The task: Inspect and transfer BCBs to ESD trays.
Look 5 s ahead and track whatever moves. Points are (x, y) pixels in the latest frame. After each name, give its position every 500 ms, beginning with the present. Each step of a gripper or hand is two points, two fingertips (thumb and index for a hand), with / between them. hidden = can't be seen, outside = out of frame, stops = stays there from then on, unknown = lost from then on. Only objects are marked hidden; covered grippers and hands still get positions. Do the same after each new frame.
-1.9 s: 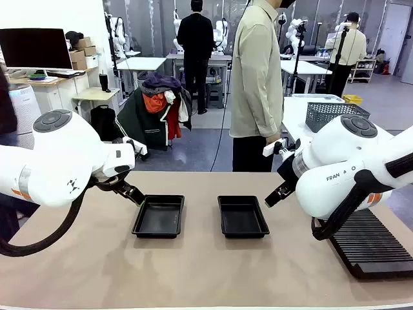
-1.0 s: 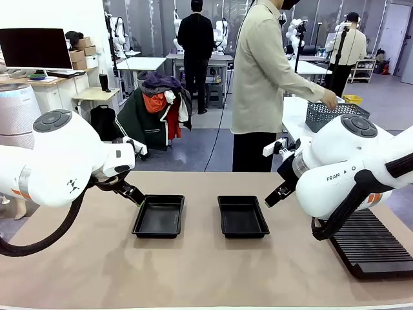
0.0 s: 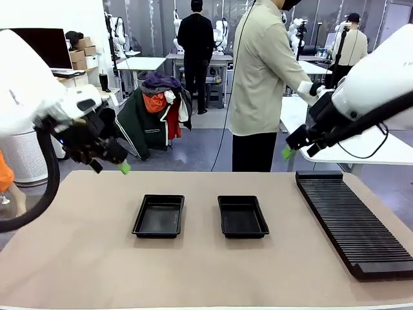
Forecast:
green circuit board: hidden hidden hidden (327, 74) (325, 78) (323, 82) (324, 82) (324, 82) (327, 80) (333, 77) (335, 73)
hand on the left: (329, 113)/(333, 116) (334, 69)/(339, 73) (334, 61)/(338, 66) (332, 65)/(335, 70) (328, 71)/(330, 77) (323, 78)/(325, 83) (323, 79)/(324, 83) (323, 78)/(325, 83) (326, 78)/(328, 84) (330, 77)/(334, 84) (332, 76)/(334, 79)
hand on the right: outside (324, 58)/(328, 56) (326, 61)/(332, 58) (325, 66)/(332, 63) (321, 69)/(327, 70) (317, 73)/(321, 76) (316, 75)/(321, 78) (316, 75)/(320, 77) (315, 74)/(320, 76) (319, 73)/(325, 73) (327, 76)/(333, 74)
robot's left gripper: (126, 172)/(101, 171) (110, 139)/(84, 146) (98, 115)/(70, 125) (78, 90)/(49, 103) (70, 78)/(40, 92) (66, 74)/(33, 88) (63, 62)/(26, 77) (60, 57)/(19, 71) (60, 57)/(19, 66) stops
robot's right gripper: (308, 155)/(285, 155) (330, 142)/(306, 130) (357, 127)/(332, 107) (381, 104)/(357, 81) (401, 88)/(376, 63) outside/(388, 55) outside/(392, 51) outside/(395, 52) outside/(397, 57) stops

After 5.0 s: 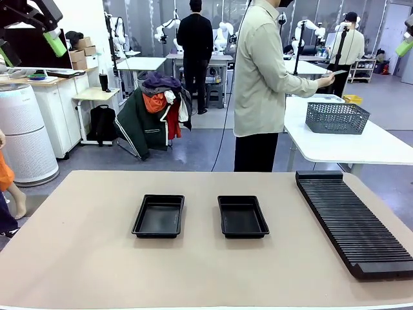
green circuit board: (335, 73) (333, 71) (320, 76) (300, 88) (303, 114) (332, 149) (338, 179) (341, 197) stops
hand on the left: (332, 76)/(334, 79) (330, 73)/(333, 76) (318, 75)/(320, 82) (298, 80)/(300, 94) (270, 113)/(270, 126) (235, 145)/(234, 154) (225, 150)/(224, 157) (220, 155)/(218, 160) (221, 159)/(219, 165) (231, 162)/(228, 169) (257, 153)/(255, 160)
hand on the right: (327, 76)/(333, 74) (325, 74)/(331, 71) (316, 75)/(322, 74) (302, 78)/(307, 80) (307, 105)/(312, 107) (335, 139)/(341, 141) (340, 169)/(346, 173) (333, 176)/(338, 181) (306, 148)/(312, 152) (287, 128)/(292, 132) outside
robot's right gripper: outside/(397, 57) outside/(397, 57) outside/(397, 57) outside/(397, 57) outside/(397, 57) outside/(397, 57) outside/(397, 57) outside/(397, 57) outside/(397, 56) outside/(397, 57) (405, 85)/(377, 81)

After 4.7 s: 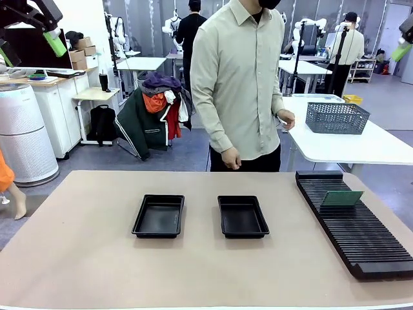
green circuit board: hidden hidden hidden hidden hidden hidden hidden (335, 75) (330, 75) (326, 74) (325, 75)
hand on the left: (239, 162)/(237, 169) (269, 147)/(268, 153) (298, 132)/(299, 138) (328, 117)/(330, 122) (337, 112)/(340, 117) (337, 113)/(341, 117) (343, 103)/(345, 107) (343, 69)/(344, 75) (329, 70)/(330, 75) (315, 71)/(317, 75) (312, 79)/(312, 84)
hand on the right: (284, 125)/(288, 129) outside outside outside outside outside outside (294, 82)/(292, 85) (306, 76)/(309, 74) (318, 71)/(326, 64) (318, 74)/(331, 63)
robot's right gripper: outside/(391, 62) (398, 95)/(375, 99) (386, 119)/(377, 133) (367, 143)/(369, 160) (355, 157)/(363, 175) (345, 170)/(354, 189) (342, 180)/(351, 198) (339, 185)/(349, 204) (338, 185)/(347, 204) (338, 185)/(347, 204) (338, 189)/(346, 204)

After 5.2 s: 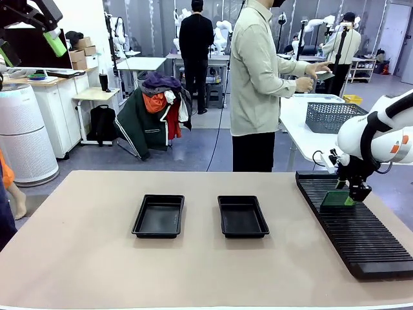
green circuit board: (341, 198) (341, 198) (341, 198) (341, 198) (341, 198) (346, 191) (369, 156) (391, 122) (398, 110) (399, 110) (392, 112)
green circuit board: (325, 76) (323, 76) (318, 87) (321, 81) (320, 79) (319, 79) (319, 81) (321, 76) (329, 76) (327, 76) (320, 75)
hand on the left: (312, 83)/(311, 89) (313, 83)/(312, 90) (312, 85)/(312, 90) (321, 80)/(321, 85) (321, 78)/(321, 83) (321, 78)/(321, 83) (320, 81)/(321, 87) (319, 77)/(324, 84) (326, 76)/(328, 83) (325, 77)/(327, 83) (315, 75)/(319, 82)
hand on the right: (317, 77)/(332, 64) (315, 77)/(330, 65) (314, 83)/(319, 85) (313, 74)/(318, 77) (312, 74)/(317, 76) (312, 74)/(316, 76) (311, 74)/(316, 77) (309, 72)/(315, 74) outside outside outside
robot's right gripper: (339, 190)/(347, 204) (340, 191)/(346, 202) (342, 194)/(345, 200) (342, 197)/(343, 199) (343, 198)/(343, 199) (348, 191)/(349, 191) (371, 154)/(372, 155) (393, 123)/(394, 124) (401, 111)/(402, 111) stops

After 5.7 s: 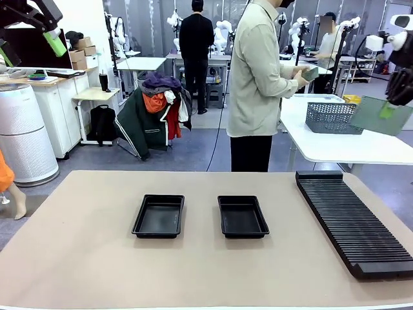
green circuit board: (381, 116) (330, 129) (279, 143) (236, 165) (200, 175) (175, 182) (163, 194) (159, 203) (157, 209) (156, 214) (157, 215)
hand on the left: (302, 72)/(308, 81) (287, 100)/(288, 108) (272, 128)/(268, 134) (253, 141)/(250, 147) (245, 139)/(243, 146) (288, 110)/(287, 116) (318, 109)/(320, 114) (329, 110)/(333, 115) (330, 108)/(333, 114) (331, 100)/(334, 105) (332, 65)/(336, 70)
hand on the right: (303, 70)/(310, 68) outside outside outside outside outside outside outside outside outside (321, 61)/(333, 50)
robot's right gripper: (383, 117)/(383, 117) (331, 128)/(331, 127) (277, 146)/(277, 146) (233, 167)/(233, 167) (199, 175)/(199, 175) (176, 181)/(176, 181) (163, 192)/(163, 191) (161, 204)/(160, 204) (158, 212)/(158, 211) stops

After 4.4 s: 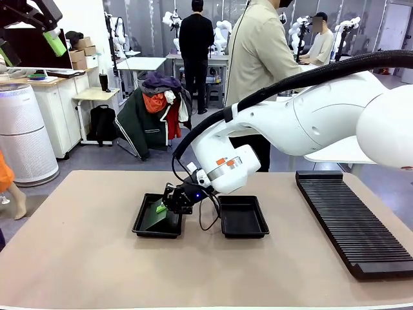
green circuit board: (156, 214) (157, 215) (159, 216) (163, 217) (168, 219) stops
black plastic tray: (159, 215) (159, 215) (160, 216) (164, 216) (168, 216) stops
hand on the left: (330, 107)/(334, 112) (332, 72)/(336, 77) (332, 52)/(337, 56) outside outside outside outside outside outside outside outside
robot's left gripper: (60, 54)/(19, 63) (60, 54)/(19, 63) (60, 54)/(19, 63) (60, 54)/(19, 63) (60, 54)/(19, 63) (60, 54)/(19, 63) (60, 54)/(19, 63) (60, 54)/(19, 63) (60, 54)/(19, 63) (60, 54)/(19, 63) (69, 64)/(29, 73)
robot's right gripper: (158, 211)/(158, 211) (159, 212)/(157, 210) (166, 217)/(153, 206) (184, 214)/(160, 204) (190, 197)/(162, 194) (199, 185)/(169, 187) (199, 186)/(169, 188) (198, 186)/(169, 188) (198, 186)/(169, 188) (198, 186)/(169, 187) (201, 178)/(172, 175)

